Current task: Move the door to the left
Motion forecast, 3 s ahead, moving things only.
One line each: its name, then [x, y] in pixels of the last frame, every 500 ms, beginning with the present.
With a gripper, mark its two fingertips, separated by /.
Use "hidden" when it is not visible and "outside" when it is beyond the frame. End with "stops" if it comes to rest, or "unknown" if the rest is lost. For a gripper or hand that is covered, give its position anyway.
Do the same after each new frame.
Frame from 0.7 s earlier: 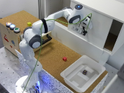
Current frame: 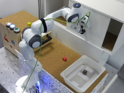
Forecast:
white sliding cabinet door: [87, 24] [85, 23] [82, 22] [80, 20] [78, 19] [75, 18] [74, 17]
gripper: [83, 27]/[82, 26] [82, 26]/[80, 25] [80, 25]/[78, 24] [77, 24]/[75, 23] [75, 22]/[73, 22] [72, 21]/[70, 20] [71, 20]/[69, 20]

